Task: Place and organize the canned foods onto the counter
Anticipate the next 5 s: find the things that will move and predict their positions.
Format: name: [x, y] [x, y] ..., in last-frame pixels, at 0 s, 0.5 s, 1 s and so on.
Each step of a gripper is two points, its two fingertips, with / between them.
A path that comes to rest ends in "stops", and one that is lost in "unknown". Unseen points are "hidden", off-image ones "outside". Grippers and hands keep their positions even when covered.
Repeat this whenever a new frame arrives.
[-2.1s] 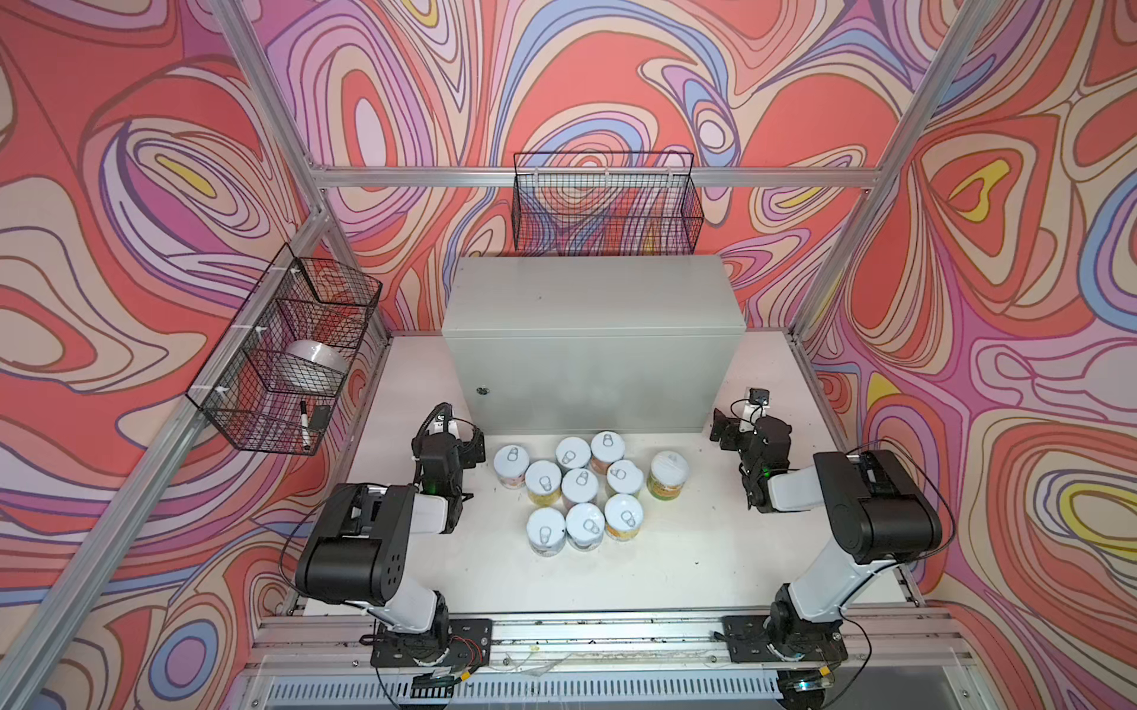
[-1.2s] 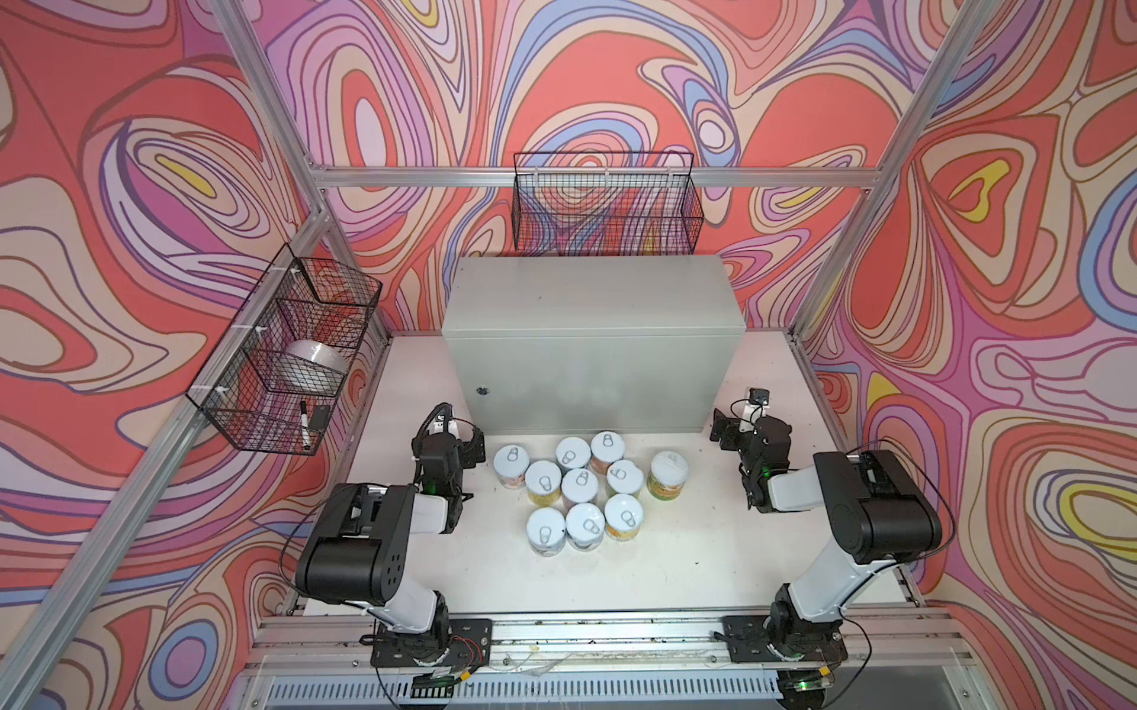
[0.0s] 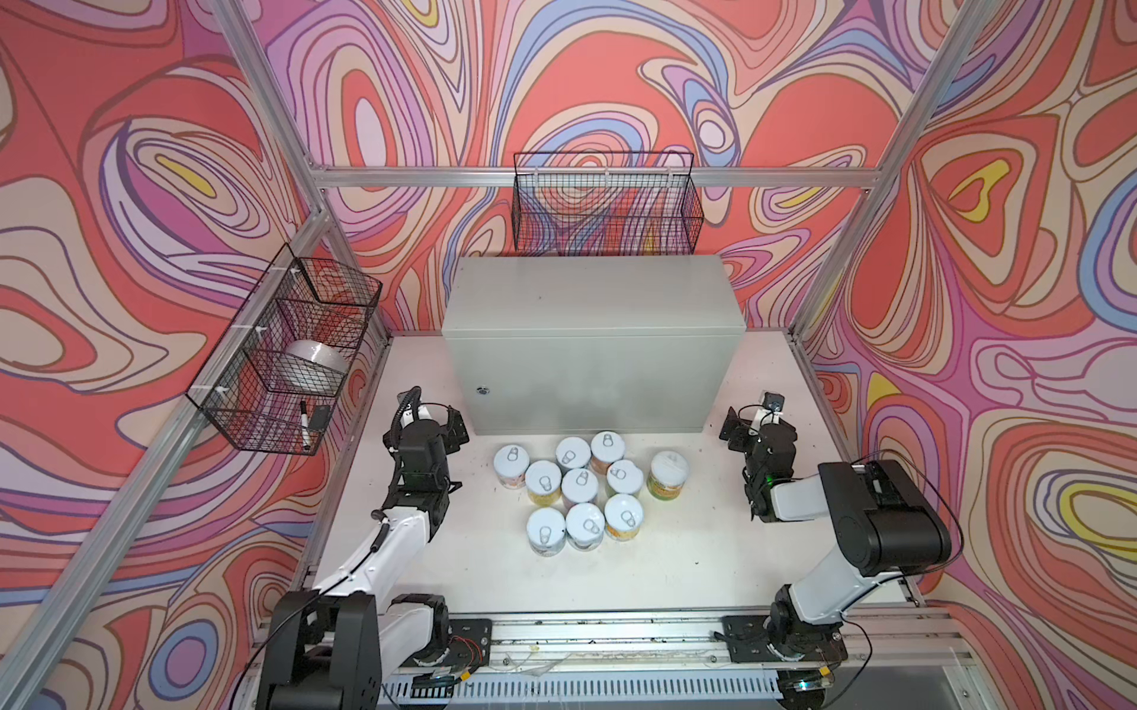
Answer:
yellow labeled can: [544, 483] [544, 483] [544, 483] [544, 483] [544, 483] [544, 483] [544, 483] [544, 483] [545, 481] [552, 470] [558, 463]
robot's left gripper: [403, 423]/[450, 409] [439, 423]/[485, 413] [461, 447]/[506, 438] [494, 471]/[541, 472] [493, 482]/[539, 482] [478, 504]/[520, 497] [481, 511]/[522, 501] [476, 518]/[517, 506] [486, 496]/[527, 485] [490, 476]/[531, 466] [495, 466]/[528, 456]
robot's right gripper: [731, 410]/[772, 417] [746, 372]/[789, 383] [727, 374]/[772, 384] [690, 412]/[735, 414] [682, 435]/[723, 438] [676, 436]/[715, 439] [676, 436]/[715, 439] [671, 439]/[709, 441] stops

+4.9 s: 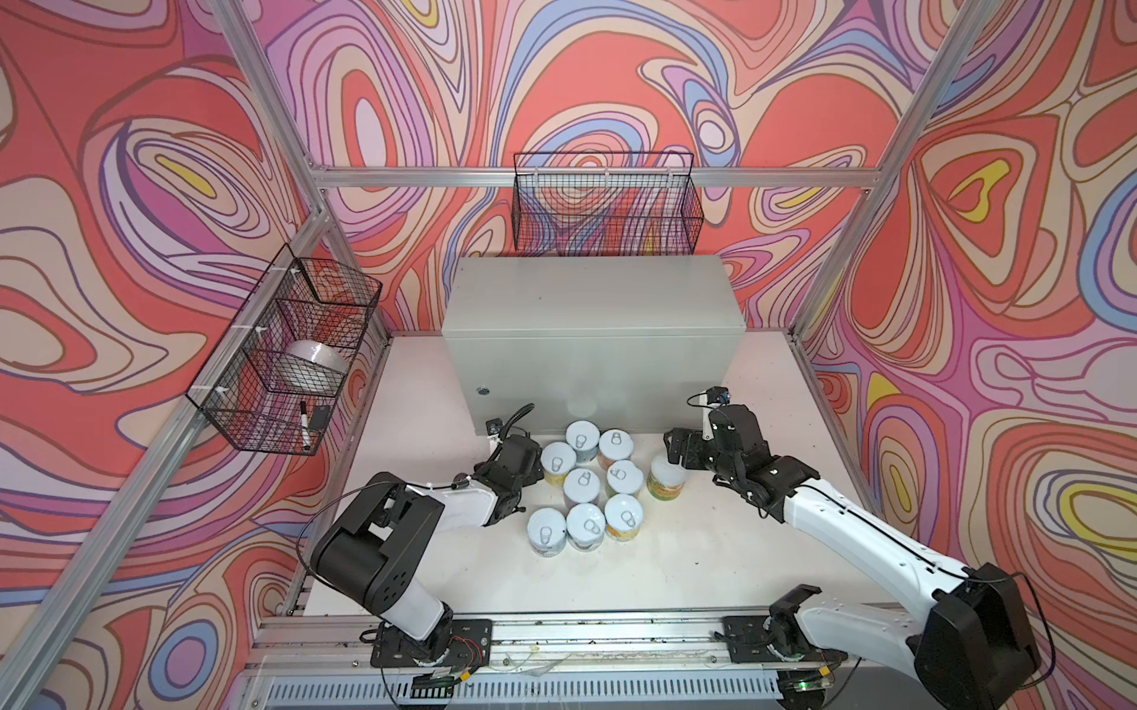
pink labeled can: [521, 456] [517, 456] [504, 443] [488, 388] [499, 318] [490, 296] [487, 287] stops
robot's left gripper: [495, 466]/[531, 456] [489, 469]/[519, 461] [490, 448]/[526, 443] [474, 377]/[517, 379] [485, 315]/[526, 318] [472, 295]/[511, 295] [469, 288]/[507, 287] [468, 283]/[506, 282] [461, 267]/[513, 266] [441, 246]/[495, 245] [453, 303]/[479, 302]
robot's right gripper: [665, 436]/[703, 438] [660, 432]/[699, 434] [657, 420]/[695, 421] [664, 430]/[703, 431] [667, 424]/[706, 425] [667, 409]/[706, 411] [663, 405]/[702, 408] [659, 408]/[697, 411] [657, 408]/[696, 411] [653, 408]/[691, 409] [649, 405]/[685, 406]

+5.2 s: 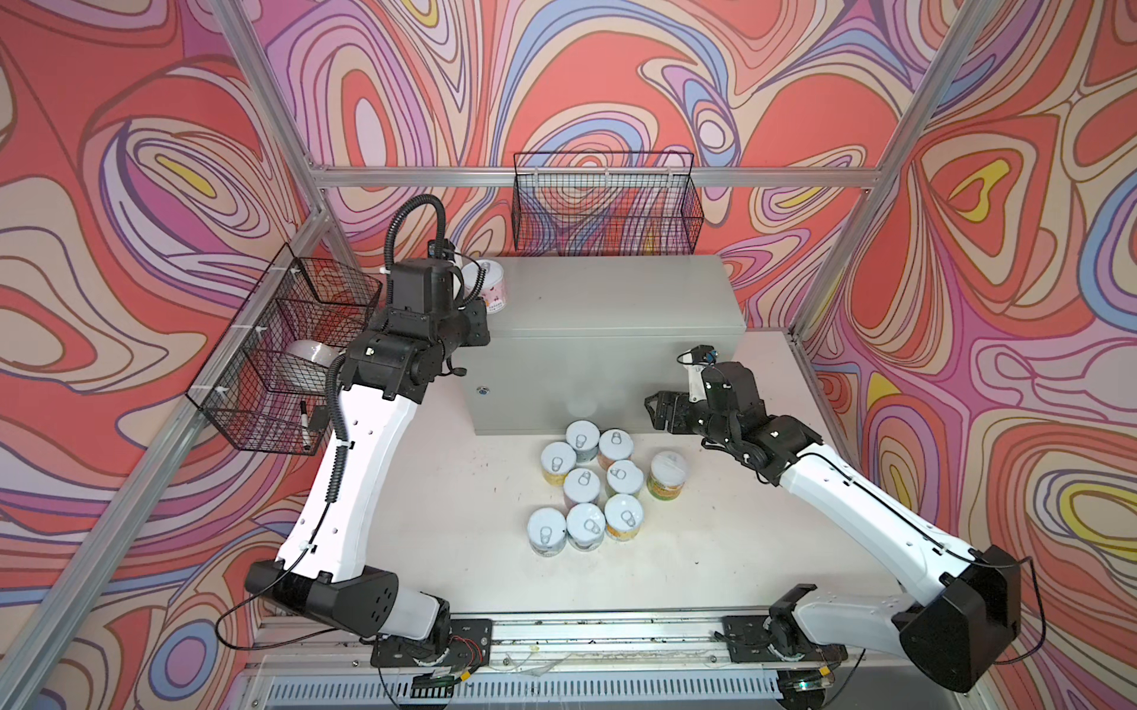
robot's left gripper: [461, 310]/[486, 308] [476, 304]/[500, 303] [466, 292]/[500, 289] [463, 282]/[498, 279] [469, 279]/[503, 276] [461, 290]/[511, 286] [448, 355]/[507, 356] [465, 442]/[519, 448] [509, 493]/[558, 513] [516, 510]/[564, 532] [517, 530]/[562, 549]
robot's right gripper: [646, 402]/[682, 402] [645, 400]/[682, 400] [647, 399]/[684, 399] [645, 398]/[683, 398] [646, 398]/[684, 398] [646, 397]/[684, 397] [644, 401]/[680, 398] [621, 433]/[658, 424] [620, 450]/[660, 441] [623, 462]/[663, 453] [616, 461]/[655, 453]

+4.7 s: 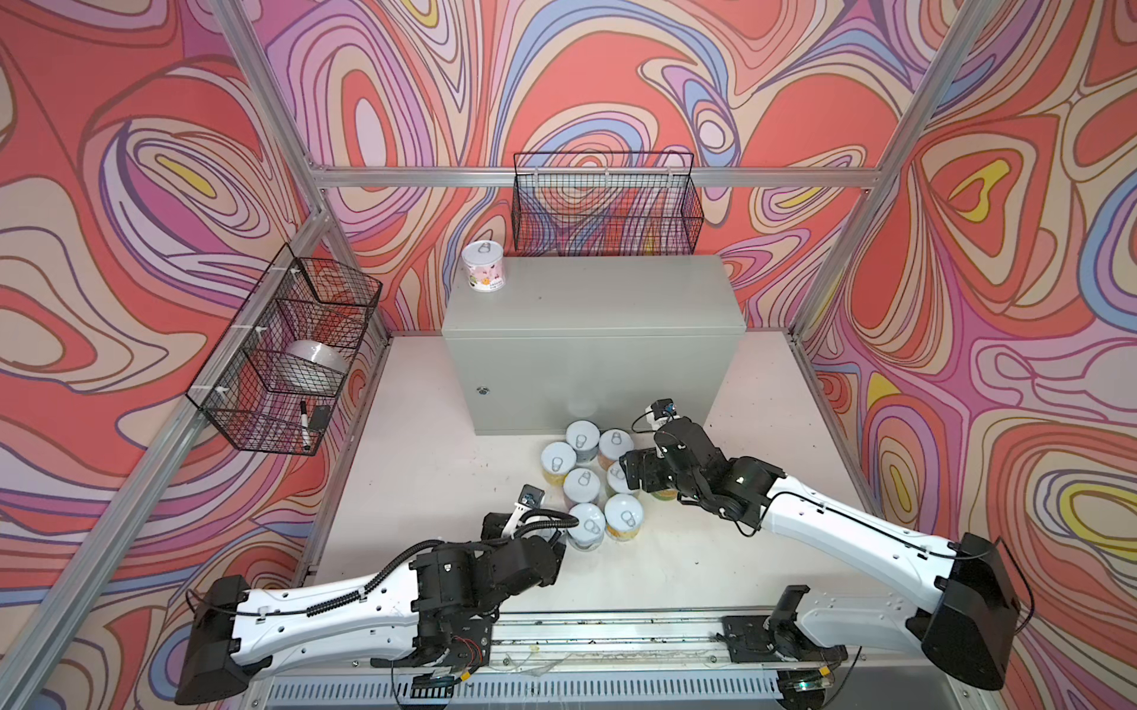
pale teal labeled can: [547, 531] [547, 531] [547, 530] [547, 525] [546, 521] [542, 518] [526, 490] [521, 444] [499, 378] [494, 318] [489, 302]
robot's left gripper: [516, 518]/[563, 538] [523, 530]/[566, 549] [521, 525]/[560, 535] [528, 523]/[562, 531] [533, 517]/[563, 524] [523, 521]/[554, 528] [510, 489]/[544, 495] [502, 447]/[539, 455] [476, 383]/[518, 390] [477, 322]/[519, 327] [467, 302]/[507, 304]
robot's right gripper: [621, 460]/[661, 453] [615, 461]/[655, 453] [615, 461]/[655, 453] [614, 460]/[653, 452] [612, 456]/[651, 448] [610, 451]/[649, 444] [611, 448]/[651, 441] [613, 447]/[653, 439] [606, 435]/[646, 425] [605, 427]/[646, 417] [608, 417]/[650, 408]

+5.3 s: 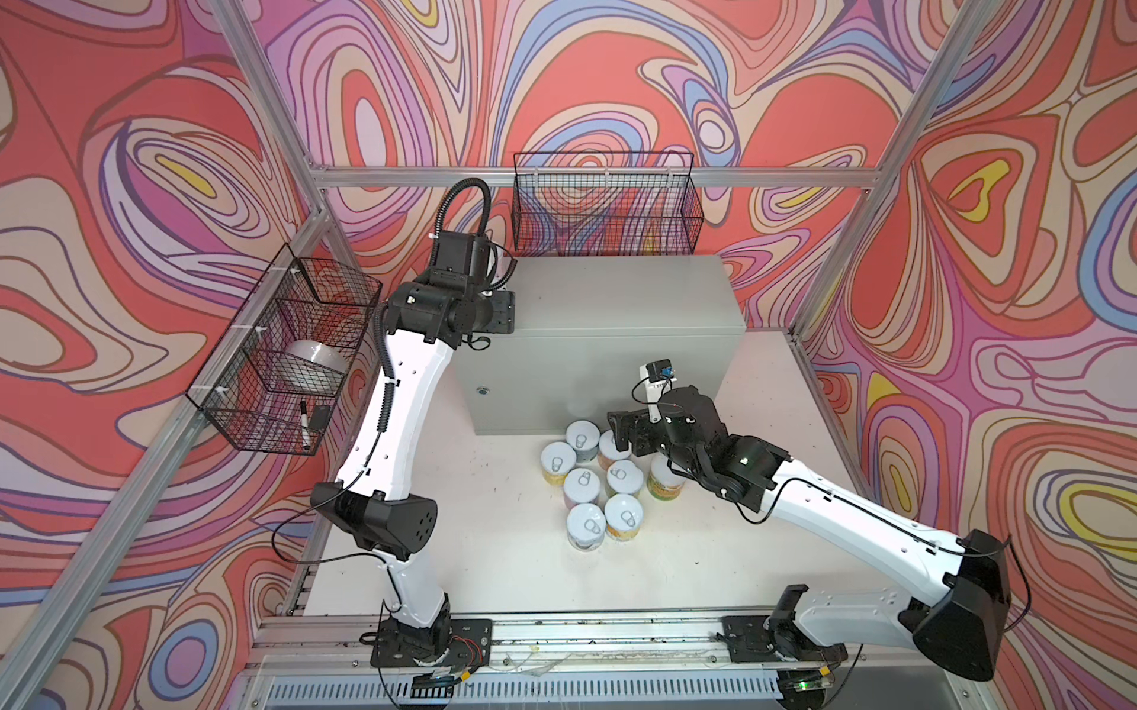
robot's left gripper: [472, 308]/[509, 310] [463, 304]/[500, 305] [460, 300]/[496, 301] [464, 297]/[500, 297] [458, 297]/[508, 297] [447, 279]/[502, 279] [406, 321]/[470, 319] [477, 417]/[531, 428] [480, 446]/[532, 459] [517, 501]/[564, 523] [541, 520]/[584, 542]
robot's right gripper: [609, 416]/[651, 405] [610, 413]/[653, 403] [612, 412]/[655, 402] [617, 413]/[660, 404] [618, 411]/[660, 403] [617, 412]/[659, 404] [615, 420]/[654, 410] [598, 444]/[637, 431] [579, 478]/[618, 459] [583, 499]/[623, 481] [596, 514]/[636, 500]

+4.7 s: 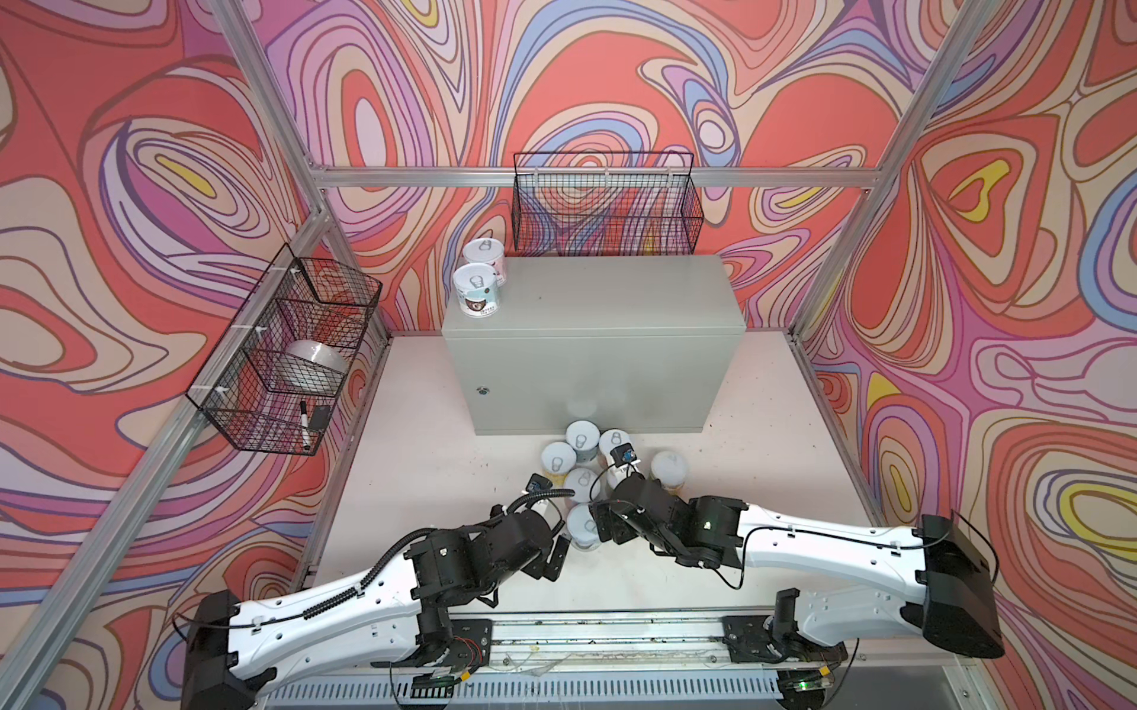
pale teal labeled can: [585, 525] [585, 525] [585, 525] [586, 522] [586, 518] [585, 514] [580, 510] [574, 484] [569, 444] [564, 404] [560, 328]
robot's left gripper: [524, 516]/[569, 539] [550, 525]/[592, 549] [568, 524]/[609, 547] [570, 523]/[610, 539] [567, 516]/[604, 530] [567, 513]/[599, 524] [558, 515]/[590, 526] [548, 487]/[584, 500] [538, 442]/[578, 460] [536, 408]/[577, 427] [538, 317]/[582, 331]
robot's right gripper: [590, 508]/[630, 491] [605, 510]/[645, 498] [616, 511]/[657, 502] [624, 511]/[665, 504] [624, 512]/[665, 505] [626, 510]/[667, 504] [628, 512]/[669, 505] [630, 510]/[671, 503] [630, 509]/[671, 502] [631, 507]/[671, 500] [619, 487]/[661, 477]

